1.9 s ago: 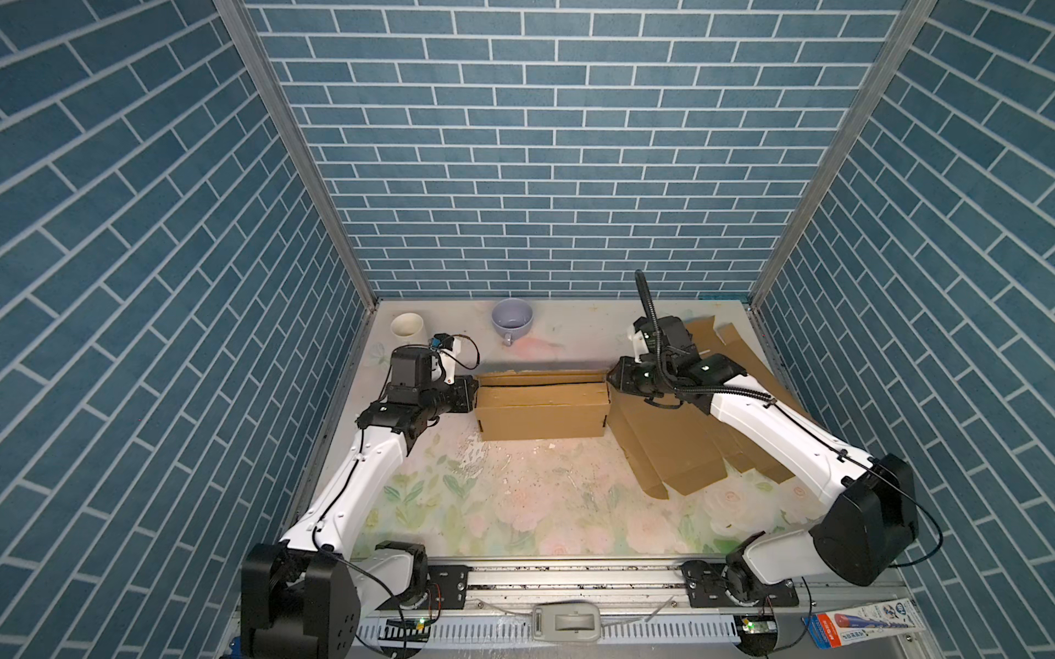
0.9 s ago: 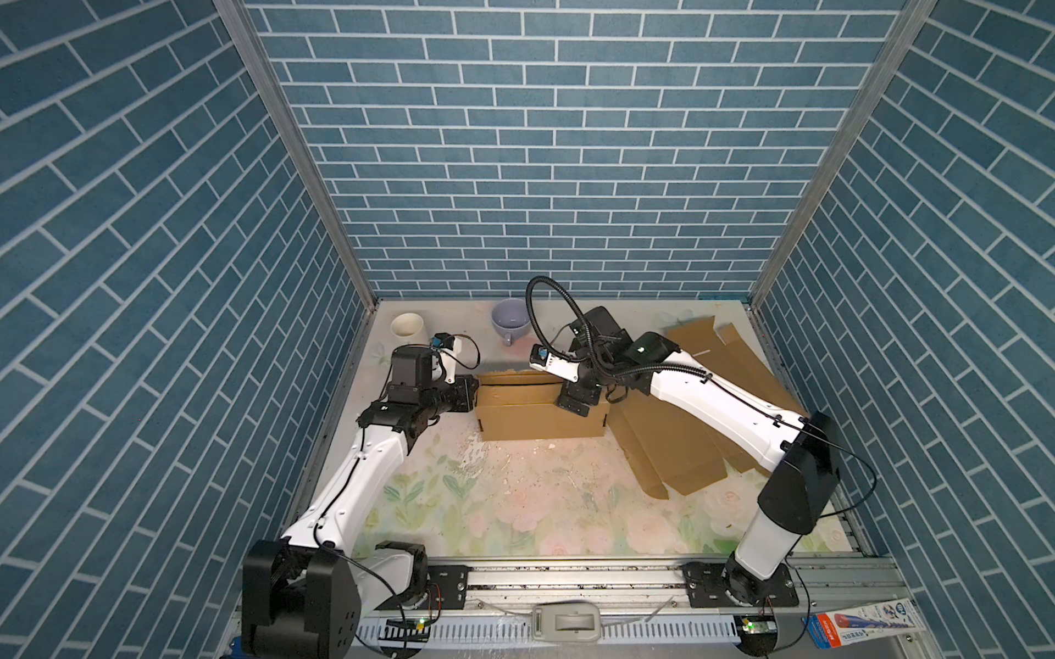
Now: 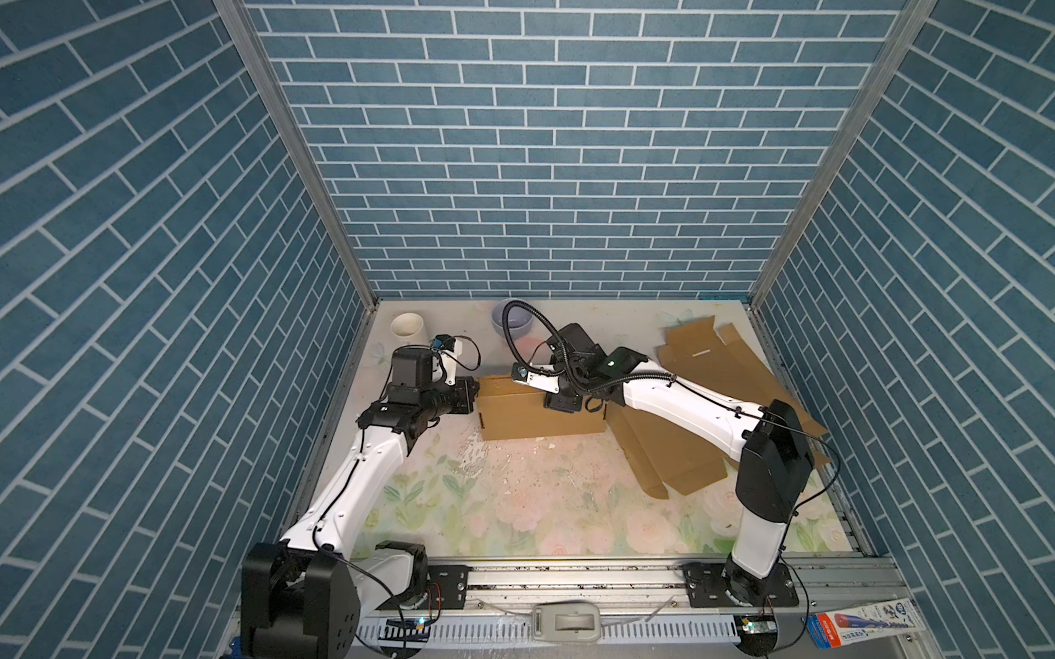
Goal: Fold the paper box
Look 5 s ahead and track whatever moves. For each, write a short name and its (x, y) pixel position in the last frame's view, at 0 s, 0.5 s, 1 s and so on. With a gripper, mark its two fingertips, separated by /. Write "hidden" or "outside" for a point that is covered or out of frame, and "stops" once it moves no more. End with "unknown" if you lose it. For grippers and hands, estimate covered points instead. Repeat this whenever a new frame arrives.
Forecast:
robot's left gripper: (479, 387)/(480, 387) (467, 392)/(486, 391) (466, 378)/(483, 373) (461, 360)/(478, 355) (466, 383)/(481, 378) stops
robot's right gripper: (545, 401)/(549, 373) (543, 397)/(548, 370) (541, 397)/(547, 370) (541, 396)/(547, 370) (541, 397)/(546, 371) (541, 395)/(554, 362) (608, 357)/(631, 356) (603, 380)/(612, 382) (600, 379)/(609, 382) (586, 389)/(611, 373) (556, 400)/(565, 369)

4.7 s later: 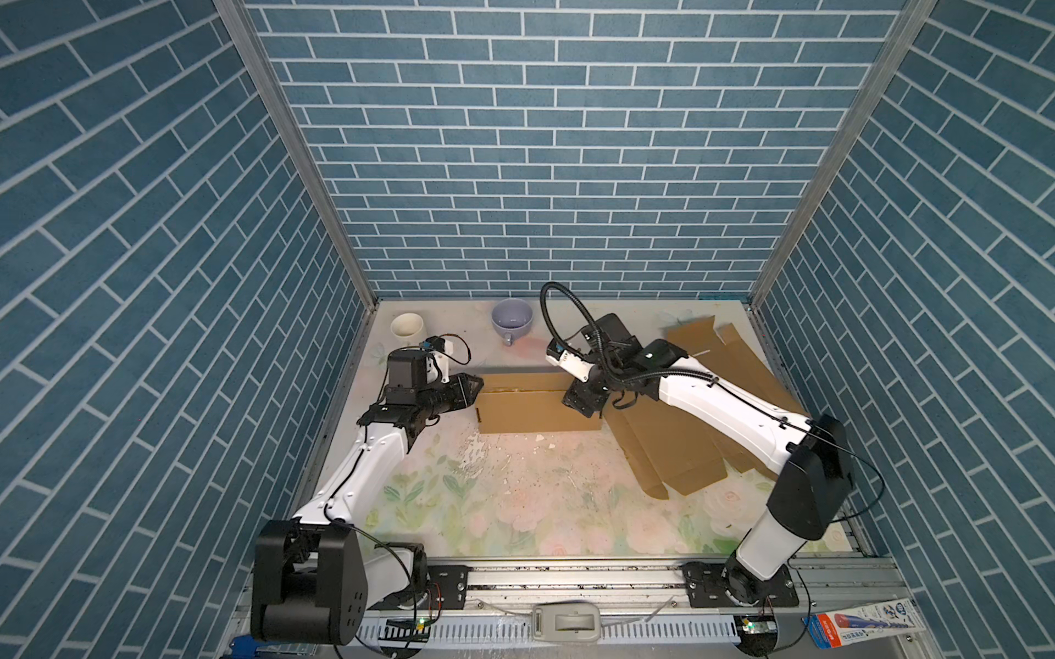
folded brown cardboard box: (539, 400) (525, 401) (511, 402) (500, 403) (500, 409) (475, 411) (447, 413) (429, 415) stops
unfolded cardboard box blank: (704, 409) (704, 409) (704, 409) (704, 409) (704, 409) (704, 409) (704, 409) (704, 409) (700, 409) (680, 412) (672, 418)
robot's left gripper: (472, 386)/(482, 384) (468, 390)/(481, 388) (412, 376)/(441, 368) (394, 372)/(439, 364) (430, 381)/(472, 381) (418, 387)/(461, 390) (429, 384)/(463, 387) (445, 383)/(474, 384) (512, 396)/(538, 402) stops
robot's right gripper: (566, 401)/(583, 371) (555, 402)/(559, 378) (533, 377)/(538, 358) (517, 440)/(522, 406) (566, 386)/(590, 381) (544, 404)/(563, 409) (482, 405)/(498, 410) (553, 393)/(570, 397) (627, 417)/(646, 422) (591, 427)/(609, 427) (602, 417)/(622, 416)

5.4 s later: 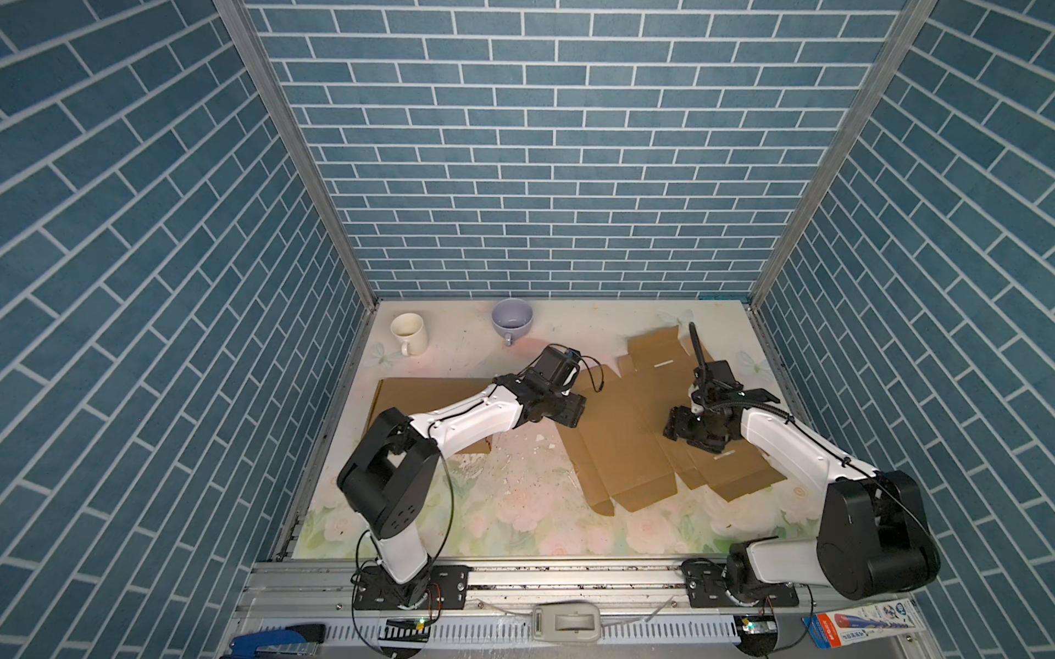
unfolded cardboard box blank: (666, 422) (665, 421) (651, 411) (638, 407) (630, 420) (630, 420) (629, 421) (624, 423) (623, 423) (625, 414) (628, 397)
robot's left gripper: (559, 399)/(583, 410) (579, 423)/(601, 435) (570, 435)/(593, 446) (561, 428)/(584, 440) (547, 400)/(570, 411) (602, 406)/(626, 417) (582, 418)/(605, 428) (580, 417)/(603, 427) (580, 417)/(603, 427) (582, 417)/(605, 426) (535, 358)/(562, 363)
robot's right gripper: (666, 433)/(693, 443) (684, 434)/(706, 448) (666, 393)/(683, 406) (664, 404)/(682, 416) (657, 432)/(678, 446) (709, 385)/(735, 405) (697, 391)/(717, 407) (694, 401)/(711, 413) (689, 413)/(701, 417) (689, 397)/(690, 397) (668, 330)/(668, 329)

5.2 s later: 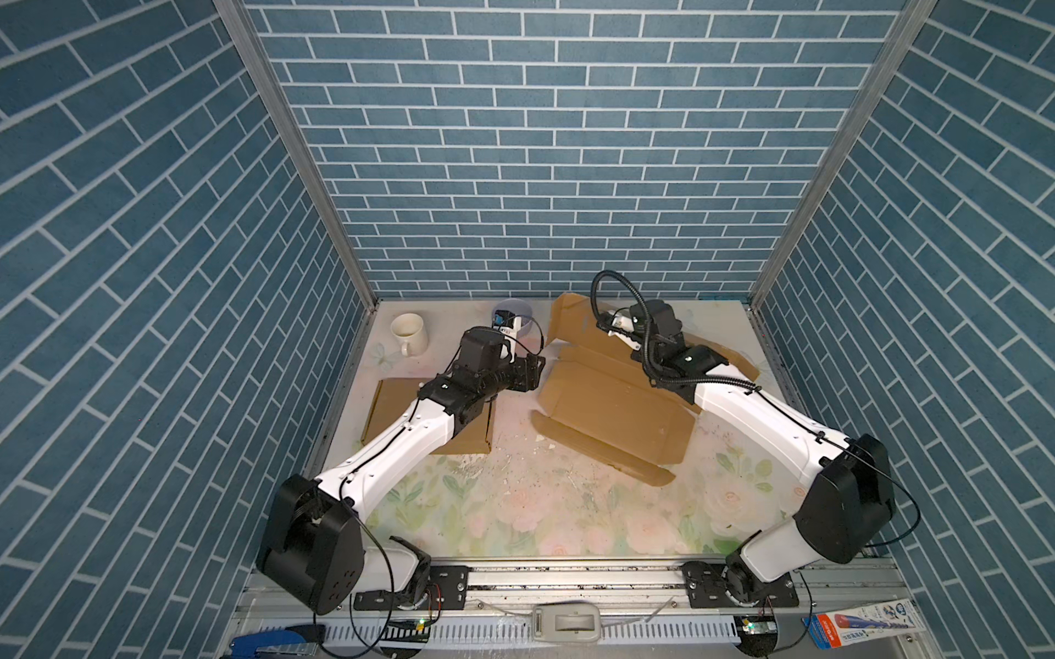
unfolded cardboard box blank: (630, 390) (626, 404) (625, 402) (625, 402) (625, 402) (625, 405) (626, 411) stops
robot's left gripper: (516, 357)/(543, 360) (506, 356)/(534, 357) (538, 336)/(565, 338) (559, 346)/(582, 347) (557, 342)/(577, 342) (489, 315)/(511, 317) (518, 343)/(538, 354) (534, 369)/(550, 386) (524, 377)/(541, 397) (490, 381)/(512, 389) (542, 424)/(550, 426)
robot's right gripper: (652, 324)/(653, 323) (636, 349)/(636, 348) (632, 343)/(632, 342) (630, 342)/(630, 342) (628, 346)/(628, 345) (636, 342)/(636, 342) (631, 352)/(631, 352) stops

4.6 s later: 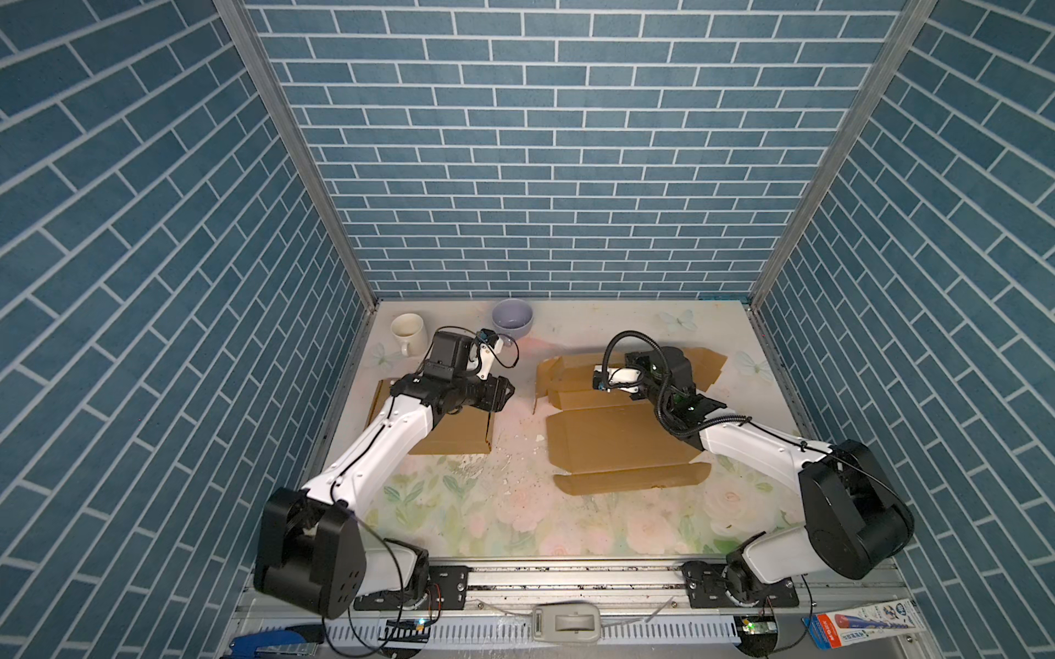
robot's left gripper: (493, 385)/(514, 391) (549, 425)/(556, 427) (555, 432)/(556, 432) (536, 413)/(541, 414) (505, 362)/(514, 364) (531, 375)/(543, 380) (547, 390)/(560, 396) (555, 394)/(569, 400) (551, 388)/(566, 393) (553, 379)/(567, 384) (551, 375)/(560, 377)

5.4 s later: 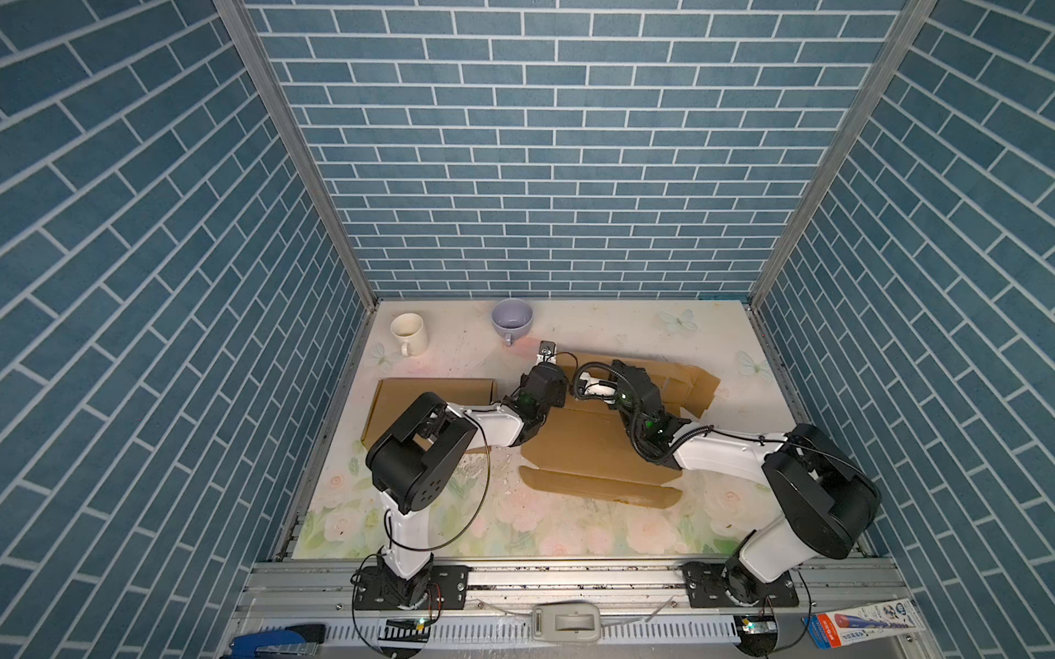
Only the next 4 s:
robot's left gripper: (550, 373)/(552, 373) (544, 379)/(560, 382) (541, 381)/(561, 385) (527, 387)/(551, 392) (523, 401)/(544, 405) (528, 399)/(541, 401) (537, 391)/(538, 391) (529, 392)/(536, 392) (518, 380)/(535, 380)
robot's right gripper: (615, 363)/(615, 362) (610, 364)/(610, 363) (609, 364)/(609, 363) (604, 364)/(604, 364) (604, 363)/(604, 363) (604, 363)/(604, 362) (606, 361)/(606, 361) (602, 380)/(606, 364) (601, 377)/(603, 365)

